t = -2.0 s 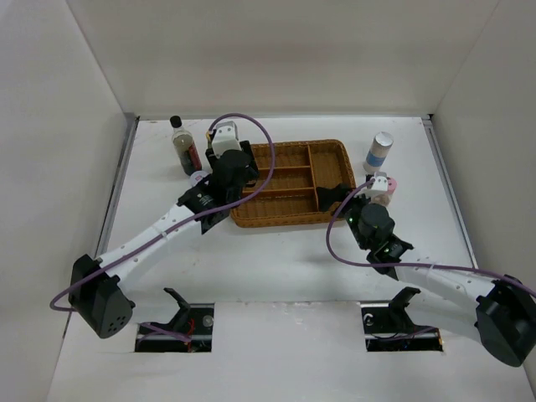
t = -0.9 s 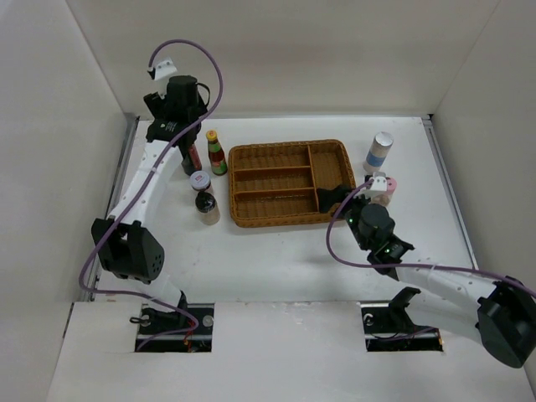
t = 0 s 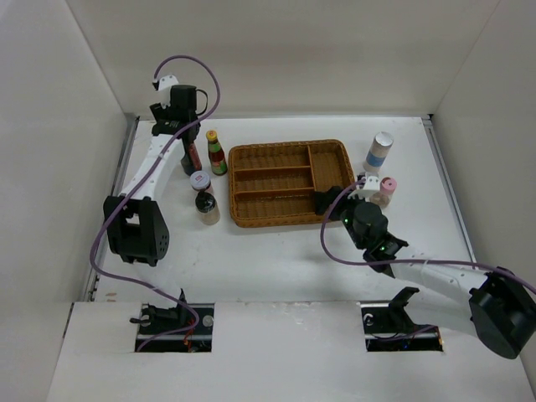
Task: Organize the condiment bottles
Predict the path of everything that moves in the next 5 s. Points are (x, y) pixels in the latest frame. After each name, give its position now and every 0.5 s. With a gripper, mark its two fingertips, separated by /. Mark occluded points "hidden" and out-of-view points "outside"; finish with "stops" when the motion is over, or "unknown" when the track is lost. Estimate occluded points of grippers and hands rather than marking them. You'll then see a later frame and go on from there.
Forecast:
tall dark sauce bottle with black cap: (185, 147) (185, 147) (182, 127) (202, 82) (246, 113) (253, 137) (252, 142) stops
robot's left gripper: (169, 128)/(184, 122) (171, 126)/(180, 123) (163, 100)/(172, 96) (182, 50)/(193, 46) (233, 75)/(244, 74) (245, 106)/(255, 106) (243, 116)/(252, 116) (236, 115)/(255, 113) (226, 113)/(246, 110) (200, 139)/(217, 133) (202, 134)/(217, 129)

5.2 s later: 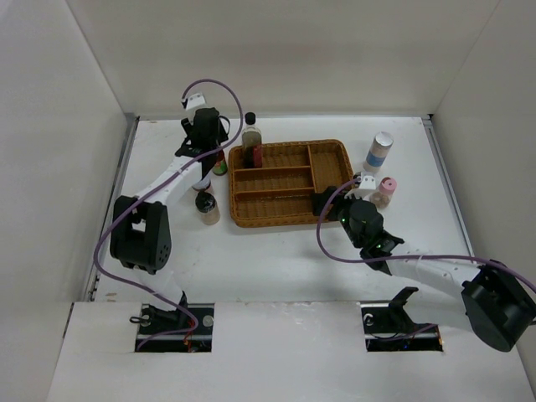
red sauce bottle with yellow cap: (216, 154) (214, 155) (222, 157) (239, 162) (247, 168) stops
spice jar with black lid: (208, 209) (208, 209) (208, 209) (208, 209) (208, 209) (208, 209) hidden (208, 209) (210, 208) (221, 207) hidden
robot's left gripper: (203, 135)/(217, 130) (205, 138)/(214, 135) (208, 127)/(219, 124) (231, 143)/(242, 141) (242, 152)/(252, 151) (239, 151)/(256, 149) (208, 171)/(232, 163) (190, 200)/(213, 191) (197, 204)/(215, 197) (205, 197)/(224, 192) (230, 192)/(250, 189)

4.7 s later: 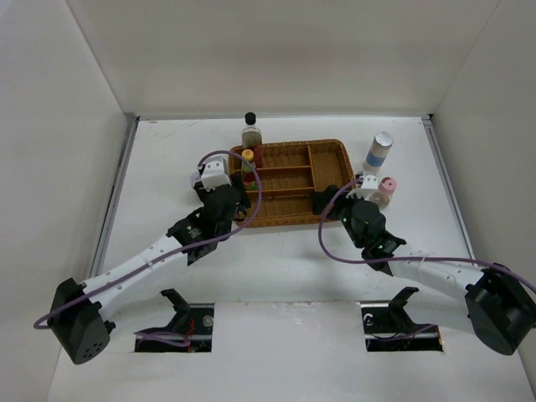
spice jar with black lid: (233, 206) hidden hidden (248, 202) stops
short jar with white lid: (202, 186) (202, 186) (202, 186) hidden hidden hidden hidden (223, 171) hidden hidden hidden
robot's left gripper: (221, 191)/(241, 187) (237, 196)/(256, 195) (234, 196)/(258, 194) (191, 179)/(214, 168) (185, 183)/(206, 173) (192, 184)/(212, 175) (191, 182)/(208, 174) (222, 154)/(243, 149) (289, 154)/(309, 154) (291, 159)/(309, 160) (289, 168)/(307, 169)
robot's right gripper: (311, 192)/(334, 193) (311, 192)/(334, 193) (312, 191)/(334, 192) (312, 191)/(335, 191) (311, 191)/(335, 192) (311, 191)/(335, 192) (311, 191)/(335, 192) (318, 188)/(341, 190) (347, 182)/(359, 186) (348, 183)/(360, 187) (345, 181)/(363, 188)

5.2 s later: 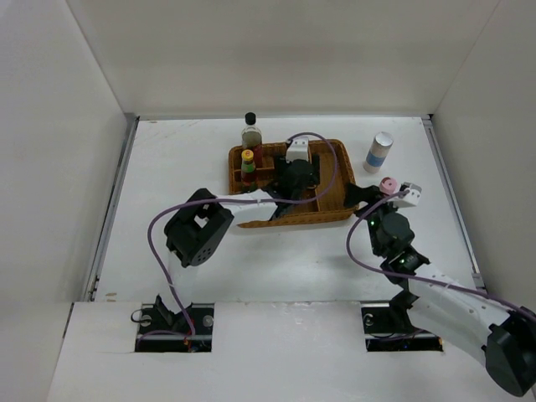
spice jar with pink cap: (384, 193) (384, 193) (384, 193) (384, 193) hidden (327, 137) hidden hidden hidden (296, 153) (296, 153)
robot's left gripper: (290, 166)/(313, 167) (286, 145)/(315, 144) (196, 204)/(220, 195) (185, 227)/(212, 213) (190, 222)/(216, 209) stops
robot's right gripper: (348, 182)/(366, 190) (363, 184)/(370, 187) (379, 169)/(403, 185) (374, 182)/(397, 194) (368, 172)/(385, 178) (312, 127)/(329, 130) (289, 143)/(305, 143) (287, 152)/(310, 152) (347, 115)/(375, 124) (374, 135)/(400, 144) (372, 133)/(398, 142)

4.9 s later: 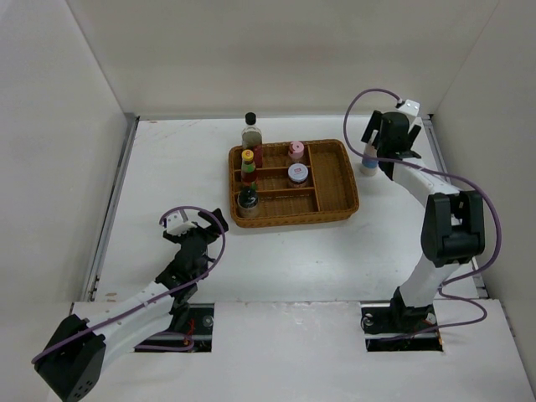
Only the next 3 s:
white shaker with blue label: (374, 155) (373, 157) (372, 156) (356, 147) (334, 142) (327, 150) (327, 150)
robot's right gripper: (373, 133)/(398, 142) (370, 135)/(396, 144) (368, 140)/(390, 147) (351, 125)/(370, 129) (326, 133)/(344, 134) (319, 137)/(345, 140) (383, 157)/(404, 174)

